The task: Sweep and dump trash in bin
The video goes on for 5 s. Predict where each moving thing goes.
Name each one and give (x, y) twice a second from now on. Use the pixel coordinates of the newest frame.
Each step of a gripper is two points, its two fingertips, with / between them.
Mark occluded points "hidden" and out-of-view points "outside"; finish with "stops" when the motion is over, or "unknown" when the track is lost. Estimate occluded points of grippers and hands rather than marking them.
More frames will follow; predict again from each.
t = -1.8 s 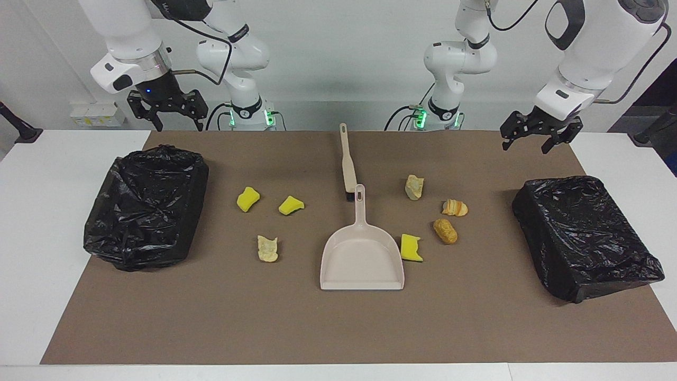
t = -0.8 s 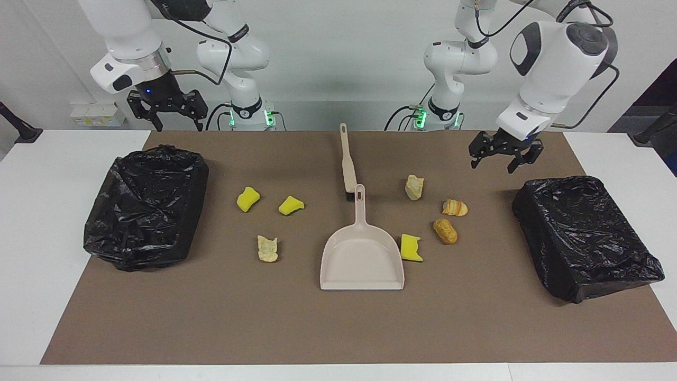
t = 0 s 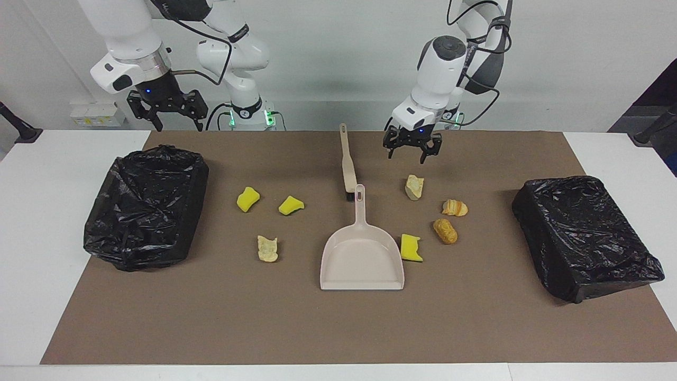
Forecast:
beige dustpan: (362, 252) (362, 252) (362, 252) (362, 252) (362, 252) (362, 252) (362, 252) (362, 252) (358, 252) (341, 248) (309, 227)
beige hand brush: (348, 165) (348, 165) (348, 165) (346, 165) (344, 165) (346, 165) hidden hidden hidden hidden (387, 168)
robot's left gripper: (390, 157)/(419, 162) (351, 147)/(377, 152) (332, 143)/(356, 148) (339, 146)/(346, 147) (342, 146)/(348, 147) (342, 147)/(349, 148) (341, 149)/(354, 150) (342, 149)/(354, 150) (342, 149)/(355, 151) (347, 149)/(354, 150) (372, 142)/(379, 141)
robot's right gripper: (162, 129)/(199, 129) (162, 129)/(199, 129) (163, 130)/(200, 129) (187, 145)/(224, 145) (243, 182)/(279, 183) (299, 200)/(332, 202) (342, 212)/(373, 214) (345, 214)/(374, 215) (352, 215)/(364, 215) (336, 210)/(346, 209) (277, 184)/(288, 180)

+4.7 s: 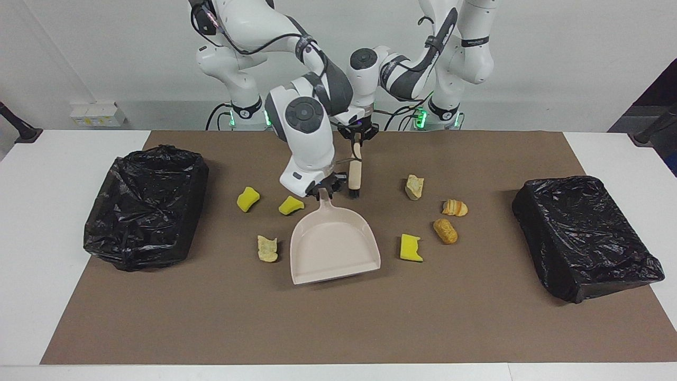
beige dustpan: (333, 241) (295, 219) (303, 214) (317, 207) (325, 203) (325, 205) stops
beige hand brush: (355, 165) (406, 169) (464, 184) (469, 200) (460, 212) (424, 213) (393, 201) (390, 190) (398, 180) (423, 176) (419, 177)
yellow sponge piece: (410, 248) (410, 248) (410, 248) (410, 248) (410, 248) (401, 249) (375, 250) (371, 250) stops
brown potato-like nugget: (445, 231) (445, 231) (445, 231) (445, 231) (440, 230) (409, 226) (373, 216) (352, 213) (336, 211) stops
small striped croissant: (455, 207) (455, 207) (455, 207) (451, 208) (446, 208) (443, 206) (442, 206) (442, 206) (442, 206) (441, 207) (439, 211)
robot's left gripper: (352, 145)/(359, 145) (390, 145)/(397, 144) (448, 166)/(455, 165) (469, 184)/(476, 183) (452, 194)/(459, 194) (420, 192)/(428, 193) (377, 180)/(384, 181) (352, 167)/(359, 168) (385, 161)/(391, 159) (416, 164)/(420, 159) (409, 158)/(413, 154)
robot's right gripper: (318, 199)/(329, 197) (262, 181)/(272, 176) (258, 199)/(264, 189) (281, 199)/(282, 190) (285, 200)/(287, 191) stops

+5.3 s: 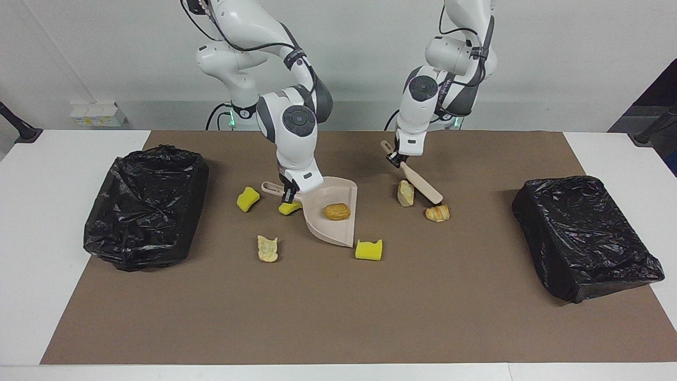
beige hand brush: (417, 178) (376, 187) (400, 191) (433, 197) (448, 207) (407, 202) (361, 196) (356, 195) (385, 218) (408, 253) (385, 230)
yellow sponge piece: (368, 250) (368, 250) (368, 250) (368, 250) (368, 250) (368, 250) (368, 250) (368, 250) (368, 250) (368, 250) (354, 233)
brown potato-like nugget: (336, 211) (336, 211) (336, 211) (336, 211) (336, 211) (336, 211) (324, 213) (319, 214) stops
small striped croissant: (437, 213) (434, 222) (434, 222) (434, 222) (430, 223) (395, 223) (361, 223) (355, 225) (356, 225) (357, 224) (348, 213)
pale crumpled scrap: (405, 193) (371, 211) (367, 211) (370, 209) (372, 208) (366, 207) (343, 202) (337, 201) (337, 202) (337, 202) (333, 197)
robot's left gripper: (396, 167)/(401, 164) (358, 172)/(364, 170) (369, 163)/(376, 161) (421, 179)/(428, 176) (433, 189)/(440, 188) (399, 184)/(406, 184) (348, 174)/(356, 175) (349, 170)/(357, 171) (391, 187)/(399, 190) (416, 227)/(424, 230) (388, 212)/(394, 216)

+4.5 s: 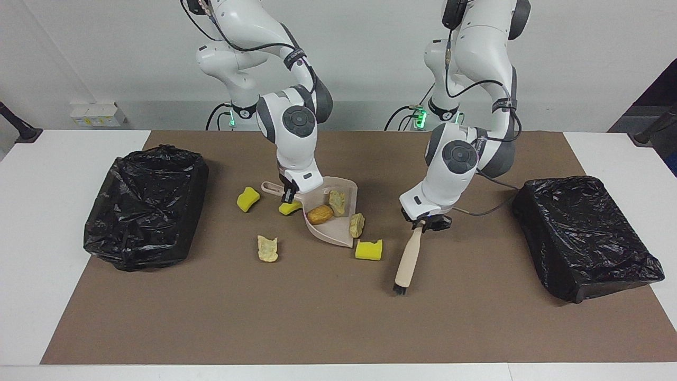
beige dustpan: (327, 208) (326, 209) (326, 210) (326, 210) (326, 210) (325, 210) (318, 212) (267, 196) (177, 180) (125, 190) (119, 194)
beige hand brush: (409, 256) (383, 228) (361, 204) (361, 198) (389, 208) (395, 206) (415, 208) (407, 204) (371, 176) (355, 161) (351, 160)
yellow sponge piece: (368, 250) (353, 232) (339, 217) (334, 212) (340, 210) (340, 211) (333, 212) (282, 196) (184, 184) (135, 194) (134, 199)
brown potato-like nugget: (319, 214) (319, 214) (318, 213) (315, 212) (315, 213) (314, 214) (306, 217) (252, 203) (159, 187) (105, 196) (106, 198)
small striped croissant: (357, 224) (347, 212) (339, 201) (338, 195) (347, 190) (348, 187) (342, 186) (292, 166) (202, 152) (157, 165) (155, 172)
pale crumpled scrap: (337, 202) (333, 197) (327, 192) (325, 190) (332, 191) (332, 192) (326, 192) (276, 173) (184, 160) (135, 173) (131, 178)
robot's left gripper: (414, 228)/(422, 231) (385, 209)/(392, 213) (369, 178)/(376, 181) (366, 173)/(373, 176) (386, 184)/(393, 184) (388, 179)/(395, 178) (405, 183)/(412, 182) (399, 182)/(406, 181) (357, 158)/(363, 157) (345, 142)/(351, 141) (342, 144)/(356, 143)
robot's right gripper: (289, 201)/(292, 193) (289, 201)/(292, 192) (289, 202)/(291, 194) (288, 202)/(291, 194) (288, 202)/(291, 194) (286, 205)/(288, 196) (276, 208)/(278, 199) (225, 193)/(229, 183) (123, 178)/(128, 168) (64, 184)/(69, 174) (60, 187)/(65, 177)

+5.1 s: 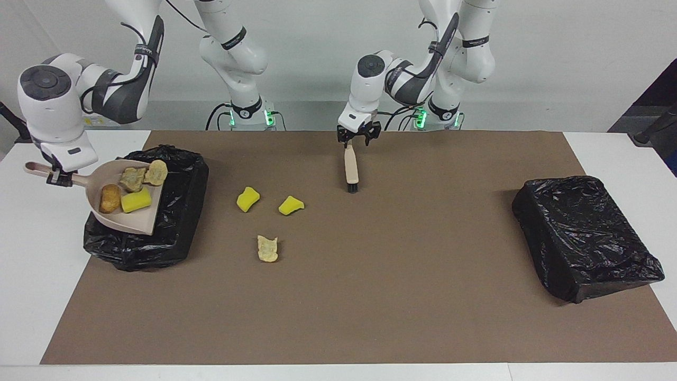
beige dustpan: (121, 194) (107, 186) (110, 176) (160, 181) (175, 188) (175, 188) (175, 191) (241, 205) (313, 220) (346, 228) (363, 243)
yellow sponge piece: (136, 200) (161, 200) (176, 200) hidden hidden hidden hidden (175, 198) stops
brown potato-like nugget: (110, 198) (141, 208) (165, 214) (171, 217) hidden hidden hidden (171, 216) stops
small striped croissant: (157, 173) (168, 176) (176, 179) hidden hidden hidden hidden (176, 179) stops
pale crumpled scrap: (133, 179) (150, 185) (161, 188) hidden hidden hidden hidden (161, 188) stops
robot's left gripper: (345, 147)/(364, 145) (398, 162)/(425, 163) (458, 168)/(488, 171) (501, 139)/(537, 142) (509, 143)/(546, 146) stops
robot's right gripper: (67, 185)/(71, 175) (60, 179)/(64, 169) (34, 141)/(40, 131) (111, 145)/(122, 138) (127, 149)/(139, 142) (127, 149)/(139, 142) (131, 149)/(143, 143) (213, 162)/(226, 158) (294, 179)/(305, 176) (326, 184)/(336, 182) (356, 205)/(367, 204)

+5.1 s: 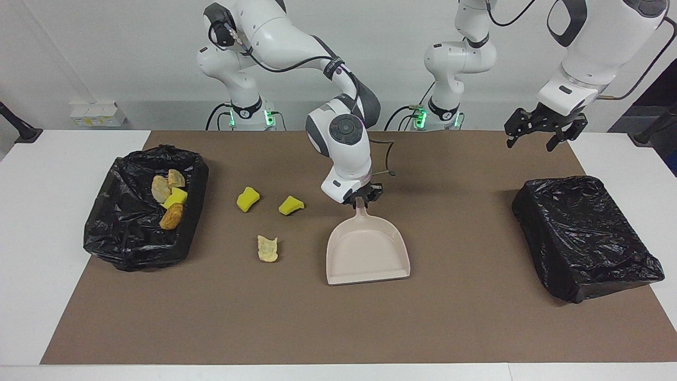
beige hand brush: hidden hidden hidden (350, 158) (350, 158) (350, 158) (350, 158) (348, 158) (332, 150) (292, 150) (250, 168)
robot's left gripper: (512, 145)/(549, 148) (512, 145)/(549, 148) (511, 146)/(548, 149) (511, 155)/(547, 158) (493, 188)/(528, 191) (464, 218)/(498, 221) (464, 221)/(499, 224) (465, 222)/(500, 225) (457, 222)/(491, 224) (409, 224)/(442, 226) (349, 206)/(379, 208)
robot's right gripper: (355, 207)/(365, 206) (352, 211)/(362, 210) (346, 214)/(365, 212) (329, 170)/(360, 167) (323, 142)/(350, 138) (332, 131)/(357, 127) (339, 137)/(357, 135) (341, 137)/(348, 136) (317, 114)/(324, 113) (258, 132)/(266, 132) (225, 158)/(234, 158)

